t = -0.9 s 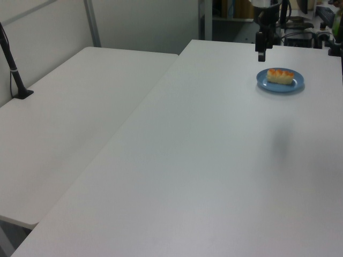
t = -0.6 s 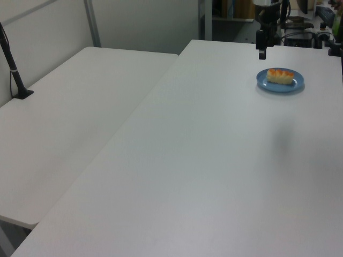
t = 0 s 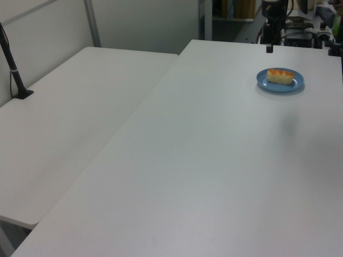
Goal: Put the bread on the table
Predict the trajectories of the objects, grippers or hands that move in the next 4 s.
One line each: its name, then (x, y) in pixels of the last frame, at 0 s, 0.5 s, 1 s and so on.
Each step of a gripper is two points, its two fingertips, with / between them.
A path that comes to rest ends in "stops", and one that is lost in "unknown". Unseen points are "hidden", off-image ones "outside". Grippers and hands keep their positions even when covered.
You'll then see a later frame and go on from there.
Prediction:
bread loaf with orange top: (280, 77) (280, 77) (280, 77) (279, 77) (278, 71) (252, 72) (213, 110) stops
gripper: (276, 42)/(269, 52) (285, 52)/(279, 62) (284, 64)/(279, 74) (281, 73)/(277, 80) (280, 71)/(276, 77) (254, 68)/(251, 74) (221, 84)/(220, 92) (217, 95)/(215, 106) (240, 55)/(234, 65)

